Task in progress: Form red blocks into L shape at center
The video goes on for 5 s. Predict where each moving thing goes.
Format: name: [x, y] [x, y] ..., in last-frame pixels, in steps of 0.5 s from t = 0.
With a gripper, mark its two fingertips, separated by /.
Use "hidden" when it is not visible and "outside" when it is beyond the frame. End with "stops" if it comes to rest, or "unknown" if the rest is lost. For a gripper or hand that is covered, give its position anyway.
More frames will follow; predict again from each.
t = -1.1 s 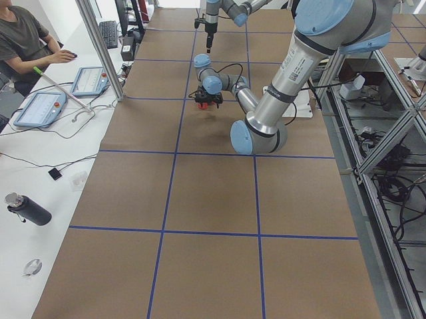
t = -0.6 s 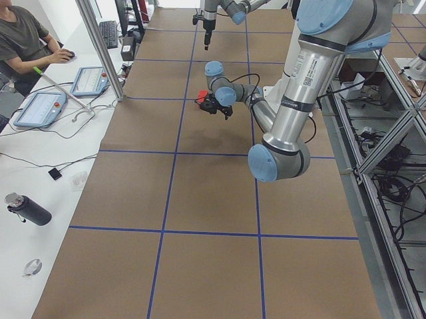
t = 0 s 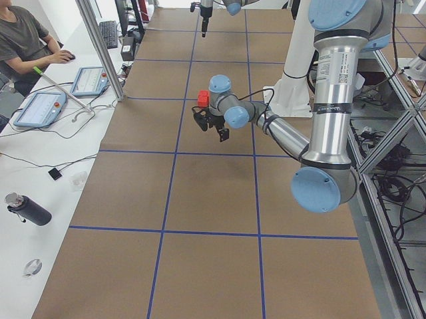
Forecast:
robot's left gripper: [222, 140]/[212, 128] [206, 175]/[203, 157] [194, 213]/[197, 191] [193, 221]/[196, 199] [193, 216]/[194, 194] [190, 210]/[191, 188] [193, 216]/[195, 194] [195, 217]/[195, 195] [195, 217]/[196, 194] [193, 218]/[195, 195] [193, 221]/[197, 198]
robot's right gripper: [204, 38]/[205, 32] [203, 24]/[203, 19] [202, 13]/[203, 9] [202, 11]/[203, 7] stops

